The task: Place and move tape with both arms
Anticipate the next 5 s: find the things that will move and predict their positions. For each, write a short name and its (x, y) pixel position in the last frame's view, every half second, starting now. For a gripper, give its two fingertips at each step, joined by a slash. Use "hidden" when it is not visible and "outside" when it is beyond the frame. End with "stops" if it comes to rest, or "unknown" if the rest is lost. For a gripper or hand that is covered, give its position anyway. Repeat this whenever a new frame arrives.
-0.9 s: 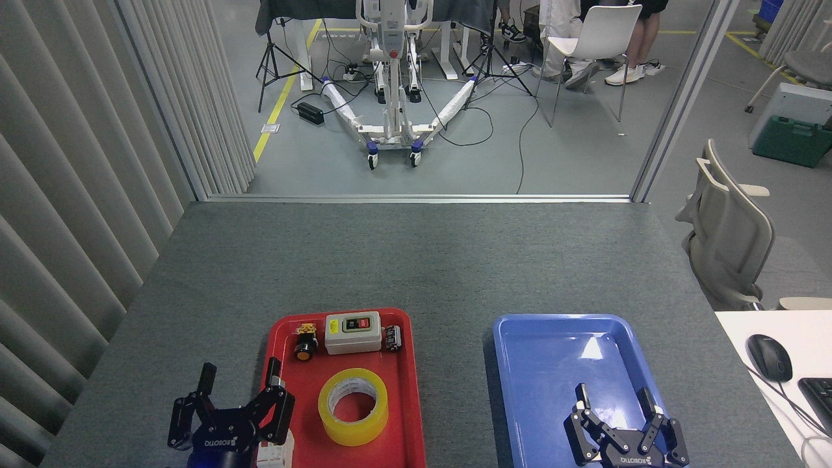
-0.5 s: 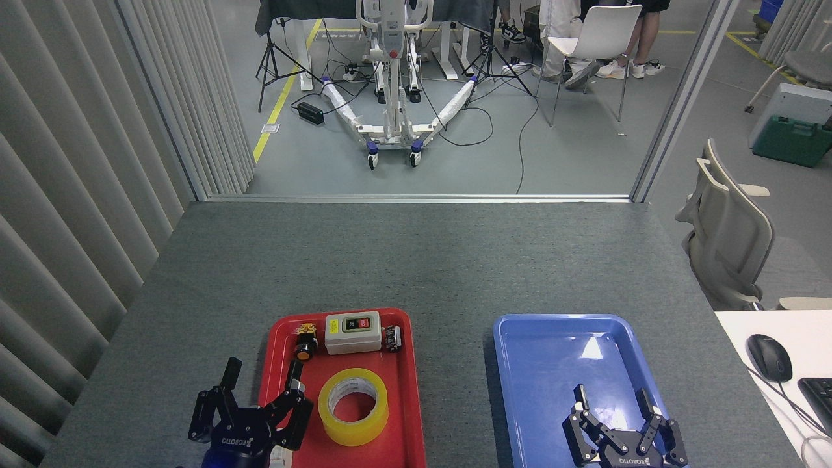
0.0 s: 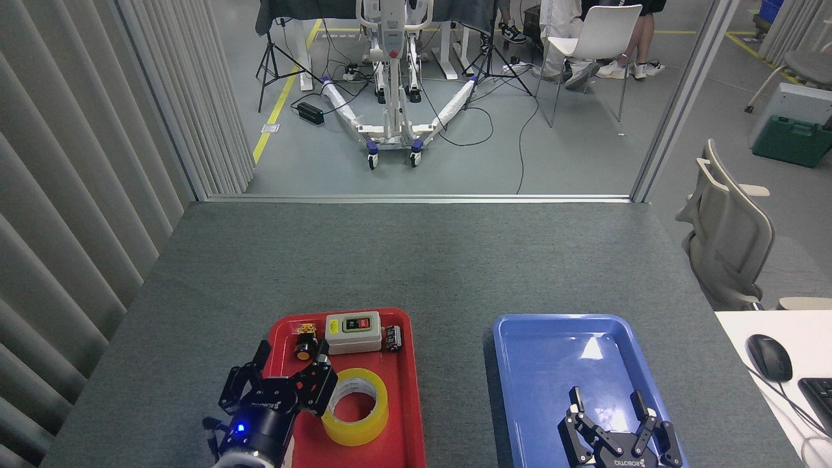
yellow tape roll: (354, 407) (354, 407) (354, 407) (352, 411) (402, 385) (455, 382) (482, 400) (494, 421) (500, 429) (557, 405) (580, 395)
robot's left gripper: (271, 341)/(324, 340) (296, 382)/(346, 383) (302, 383)/(342, 389) (320, 401)/(320, 401) (370, 366)/(370, 366) (456, 369)/(456, 369) (468, 381)/(468, 381) (481, 401)/(481, 401) (470, 382)/(486, 402) (432, 331)/(456, 338) (318, 326)/(359, 333)
robot's right gripper: (630, 391)/(574, 389) (627, 393)/(571, 391) (622, 395)/(566, 394) (619, 398)/(563, 397) (617, 399)/(561, 398) (602, 393)/(549, 409) (565, 425)/outside (496, 451)/outside outside (528, 436)/(528, 436) (559, 409)/(559, 409)

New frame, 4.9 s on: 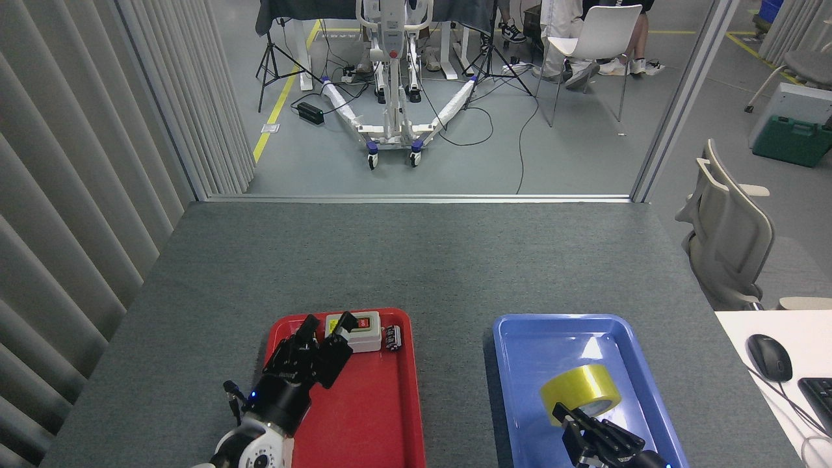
yellow tape roll: (581, 394) (577, 404) (580, 409) (590, 408) (591, 410) (589, 410) (574, 398) (566, 391) stops
robot's left gripper: (321, 314)/(352, 312) (304, 324)/(357, 335) (274, 333)/(325, 339) (268, 340)/(318, 346) (256, 347)/(306, 350) (257, 347)/(308, 350) (257, 346)/(308, 348) (258, 351)/(308, 352) (244, 345)/(297, 339) (216, 348)/(270, 342) (228, 321)/(278, 318)
robot's right gripper: (561, 408)/(561, 408) (554, 416)/(554, 416) (562, 421)/(562, 421) (576, 406)/(576, 406) (574, 415)/(574, 415) (606, 423)/(562, 414) (608, 427)/(565, 417) (652, 381)/(604, 378) (684, 384)/(628, 384) stops

